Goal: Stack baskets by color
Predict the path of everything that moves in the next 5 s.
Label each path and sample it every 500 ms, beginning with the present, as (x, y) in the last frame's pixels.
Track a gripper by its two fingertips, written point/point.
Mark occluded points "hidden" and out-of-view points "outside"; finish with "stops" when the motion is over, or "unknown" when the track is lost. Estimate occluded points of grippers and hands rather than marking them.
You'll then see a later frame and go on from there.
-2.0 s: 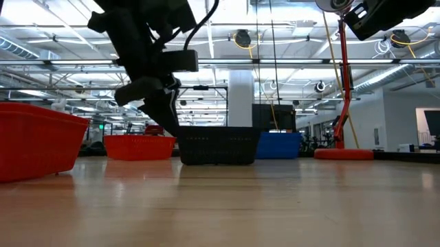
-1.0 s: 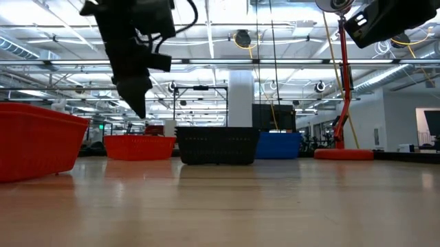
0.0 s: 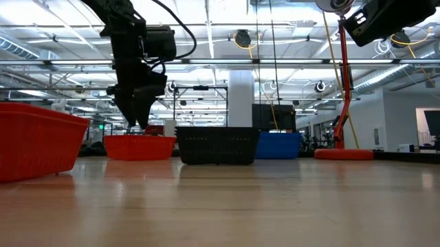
red plastic basket: (140, 148) (140, 148) (140, 148) (136, 131) (131, 115) (108, 86) (79, 55) (51, 23) (43, 27) (37, 67) (36, 102)
robot's left gripper: (135, 125)/(145, 128) (138, 127)/(147, 130) (130, 142)/(137, 146) (134, 143)/(134, 143) (110, 115)/(110, 115) (77, 65)/(77, 65) outside outside outside outside outside
robot's right gripper: (363, 34)/(362, 35) (362, 34)/(362, 34) (362, 34)/(362, 34) (363, 34)/(362, 34) (362, 32)/(361, 33) (360, 32)/(360, 32) (357, 24)/(356, 25) stops

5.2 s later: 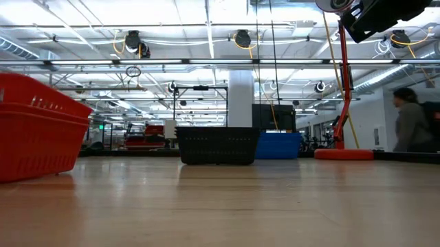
red plastic basket: (35, 117) (34, 133) stops
robot's left gripper: outside outside (66, 2)/outside outside (181, 31)/(181, 31) (152, 56)/(152, 55) (144, 64)/(144, 64) (140, 75)/(140, 75) (135, 82)/(135, 82) stops
robot's right gripper: (357, 24)/(356, 24) (356, 23)/(356, 24) (347, 11)/(347, 12) outside (317, 20)/(317, 20) (324, 57)/(324, 57) (331, 67)/(331, 67) (332, 67)/(332, 67) (333, 61)/(333, 61) (340, 52)/(340, 52) (347, 46)/(347, 46)

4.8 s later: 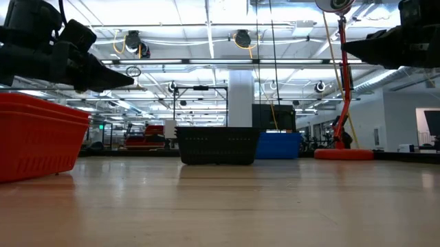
robot's left gripper: (133, 80)/(133, 80) (133, 78)/(133, 78) (127, 64)/(127, 64) (111, 67)/(111, 67) (95, 60)/(95, 60) (96, 51)/(96, 51) (99, 55)/(98, 55) stops
robot's right gripper: (345, 48)/(345, 48) (354, 46)/(354, 46) (350, 58)/(350, 58) stops

